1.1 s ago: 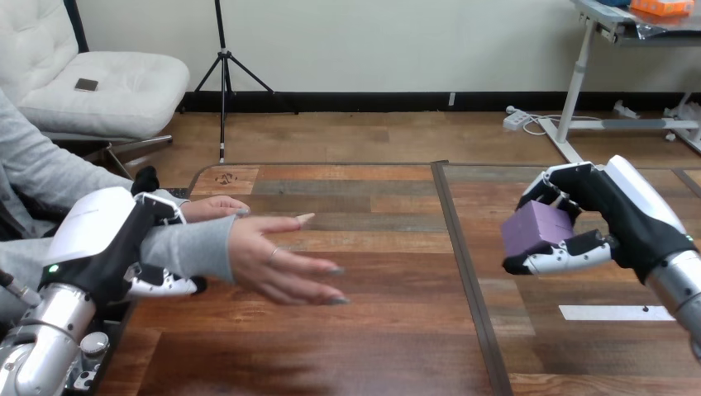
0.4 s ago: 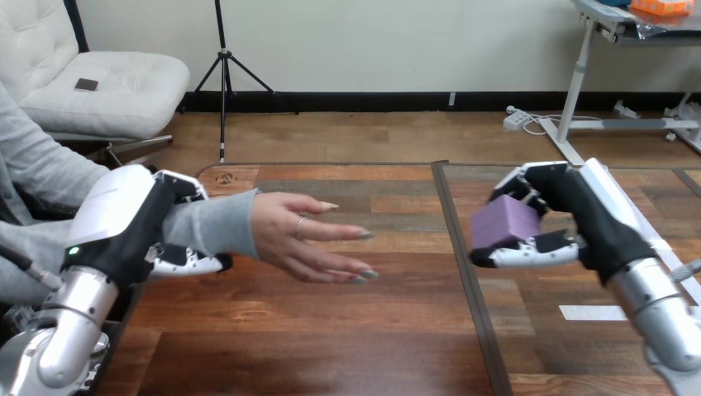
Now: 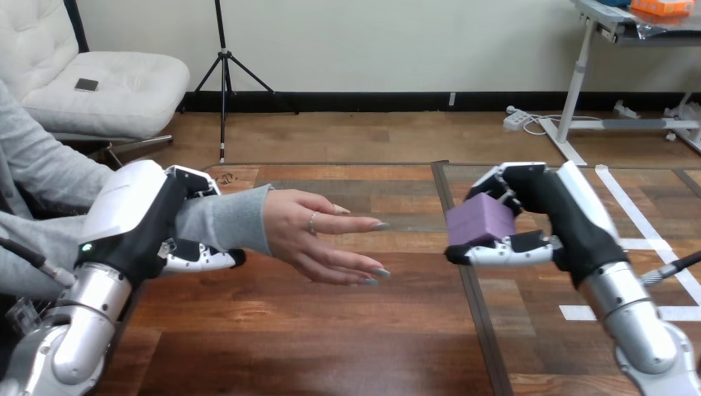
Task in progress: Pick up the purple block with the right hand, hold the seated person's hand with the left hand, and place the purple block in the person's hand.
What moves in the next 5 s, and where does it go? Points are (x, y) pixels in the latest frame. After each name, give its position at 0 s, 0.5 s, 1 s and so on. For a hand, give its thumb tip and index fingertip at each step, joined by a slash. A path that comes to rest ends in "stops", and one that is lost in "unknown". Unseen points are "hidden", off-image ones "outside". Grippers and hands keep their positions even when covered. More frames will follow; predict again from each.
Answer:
purple block: (480, 223) (463, 222) (445, 220) (428, 217) (418, 217) (407, 219) (397, 222) (391, 226) (387, 226) stops
left robot hand: (244, 257)/(219, 197) (256, 255)/(230, 195) (265, 253)/(240, 192) (276, 251)/(250, 190) (280, 251)/(254, 191) (284, 252)/(258, 192) stops
right robot hand: (446, 254)/(464, 200) (427, 253)/(446, 199) (409, 251)/(429, 197) (392, 246)/(413, 194) (384, 248)/(403, 194) (375, 250)/(392, 196) (368, 254)/(381, 200) (363, 256)/(374, 204) (360, 258)/(370, 205) stops
human hand with ring on the right: (349, 212)/(387, 224) (358, 218)/(401, 219) (364, 222)/(413, 213) (369, 225)/(426, 208) (373, 226)/(432, 207) (377, 229)/(436, 208) (378, 232)/(431, 207) (376, 233)/(415, 202) (374, 233)/(408, 203) stops

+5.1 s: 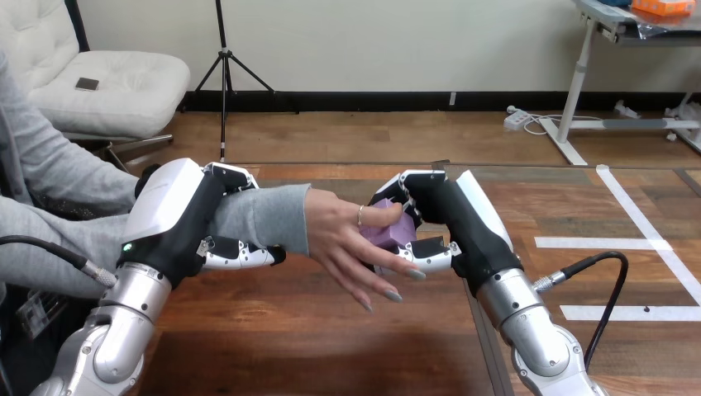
purple block: (384, 229) (381, 234) (392, 222) (399, 186) (390, 156) (381, 127) (386, 136) (375, 200) (319, 254) (248, 259) (235, 259)
left robot hand: (285, 255)/(260, 195) (288, 257)/(271, 198) (300, 240)/(276, 180) (302, 218)/(266, 165) (295, 205)/(264, 158) (288, 192)/(262, 151) (277, 194)/(266, 157) (264, 209)/(272, 177) (254, 224)/(271, 191) (249, 234)/(260, 195) (242, 244)/(252, 209)
right robot hand: (356, 260)/(366, 208) (354, 266)/(360, 214) (346, 271)/(364, 208) (353, 268)/(372, 205) (369, 272)/(382, 207) (386, 276)/(392, 210) (403, 272)/(406, 214) (421, 258)/(419, 216) (447, 242)/(425, 215) (475, 238)/(423, 220) (480, 250)/(418, 231)
human hand with ring on the right: (371, 234)/(403, 206) (369, 238)/(399, 211) (376, 212)/(404, 188) (380, 175)/(400, 144) (368, 142)/(389, 119) (355, 109)/(379, 94) (362, 103)/(396, 130) (366, 171)/(400, 219) (321, 241)/(353, 277) (248, 247)/(286, 269) (233, 244)/(272, 259)
human hand on the left: outside outside outside outside outside outside (231, 191)/(246, 179) (233, 205)/(246, 196) (235, 221)/(246, 214) (238, 224)/(249, 218) (241, 221)/(252, 215)

